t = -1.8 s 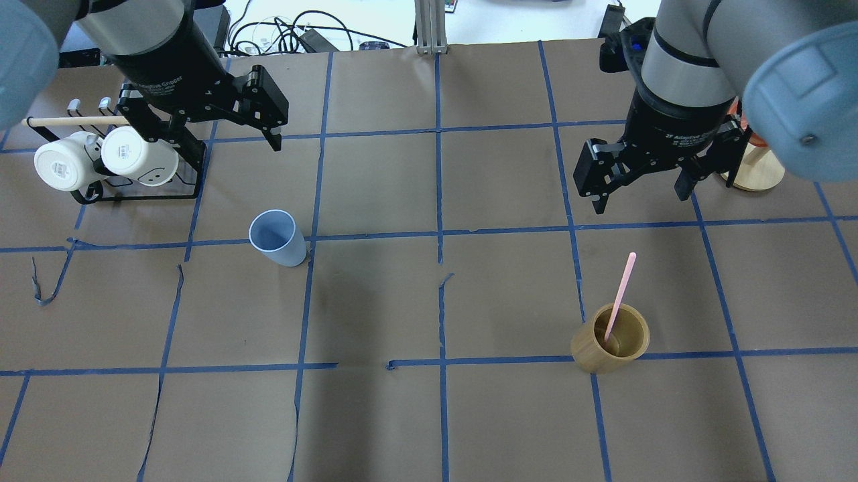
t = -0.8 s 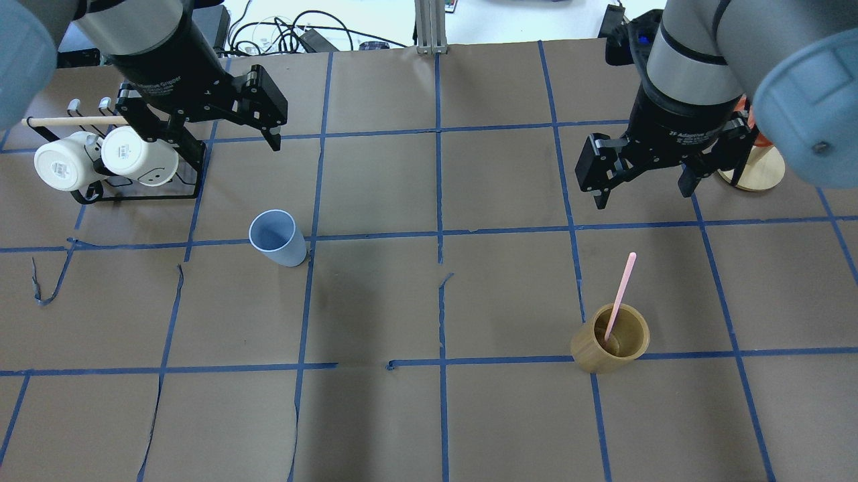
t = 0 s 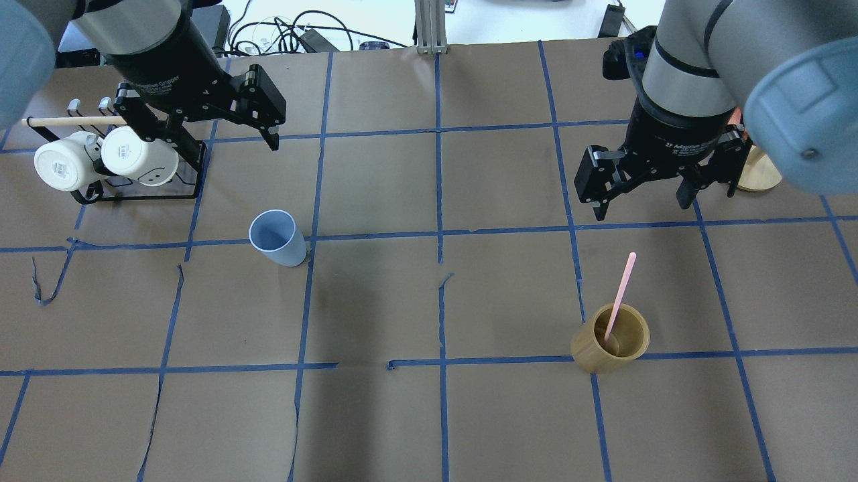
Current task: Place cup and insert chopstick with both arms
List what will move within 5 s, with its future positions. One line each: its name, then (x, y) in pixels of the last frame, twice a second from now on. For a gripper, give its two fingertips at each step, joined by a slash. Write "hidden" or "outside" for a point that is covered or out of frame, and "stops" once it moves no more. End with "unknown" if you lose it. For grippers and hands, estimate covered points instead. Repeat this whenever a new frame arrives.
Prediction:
robot's left gripper: (200, 154)/(273, 144) (199, 154)/(272, 144) (200, 154)/(272, 144) (200, 156)/(272, 147) (207, 169)/(277, 160) (241, 209)/(301, 202) (259, 267)/(311, 261) (259, 236)/(306, 232) (268, 232)/(308, 231) (283, 240)/(305, 240) (295, 237)/(297, 237)
robot's right gripper: (601, 214)/(678, 204) (601, 217)/(678, 207) (605, 218)/(681, 207) (610, 216)/(685, 204) (607, 204)/(678, 191) (598, 216)/(665, 206) (599, 252)/(663, 250) (607, 268)/(653, 269) (619, 272)/(639, 273) (618, 267)/(637, 267) (619, 265)/(633, 265)

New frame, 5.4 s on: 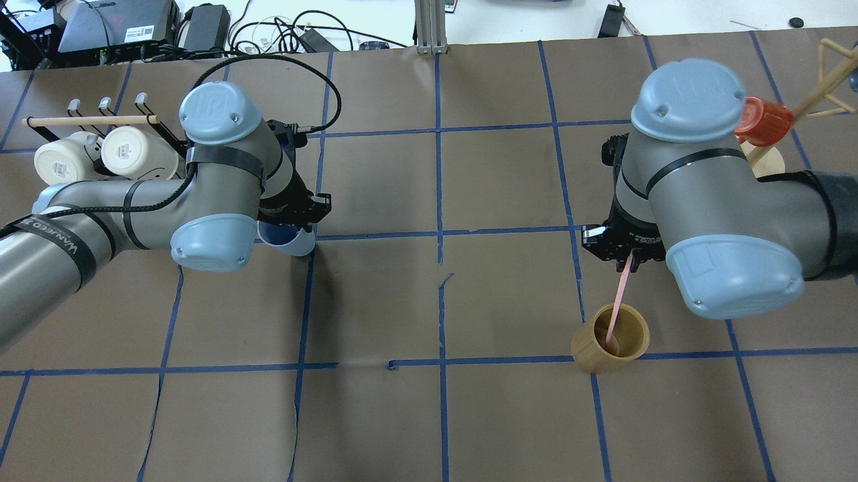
light blue cup: (287, 229) (390, 196) (422, 209) (437, 218) stops
pink chopstick: (617, 305) (621, 302) (625, 289) (630, 266) (625, 228) (597, 186) (535, 167) (474, 147) (452, 154) (456, 172) (460, 187)
robot's left gripper: (327, 210)/(329, 210) (419, 185)/(422, 184) (445, 206)/(448, 205) (445, 207)/(459, 204) (391, 173)/(445, 162) (321, 177)/(379, 165) (250, 207)/(316, 193) (208, 203)/(280, 190) (206, 207)/(278, 197) stops
robot's right gripper: (622, 265)/(632, 265) (624, 254)/(631, 254) (625, 240)/(633, 240) (635, 216)/(643, 216) (638, 167)/(646, 168) (606, 111)/(614, 112) (528, 82)/(536, 82) (471, 88)/(479, 89) (459, 106)/(466, 107) (459, 117)/(469, 118) (447, 114)/(498, 121)

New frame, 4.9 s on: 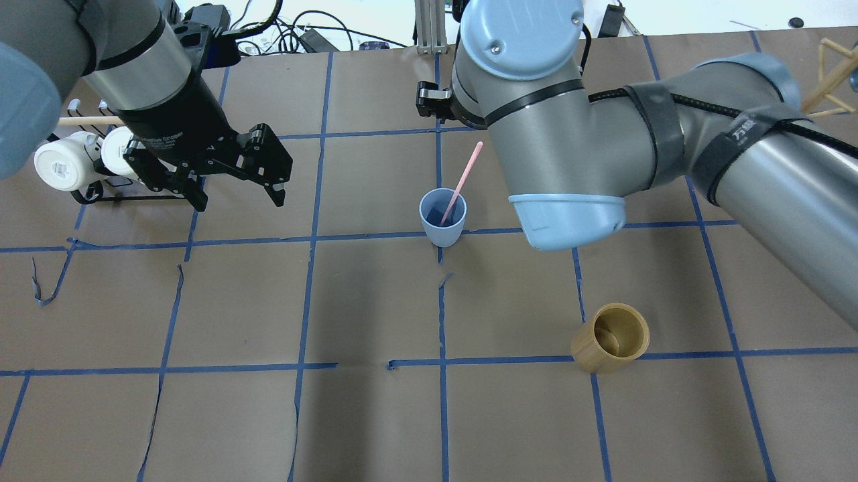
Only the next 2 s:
robot's right gripper: (448, 115)/(496, 122) (463, 129)/(529, 130) (520, 161)/(591, 154) (555, 160)/(627, 153) (576, 167)/(650, 154)

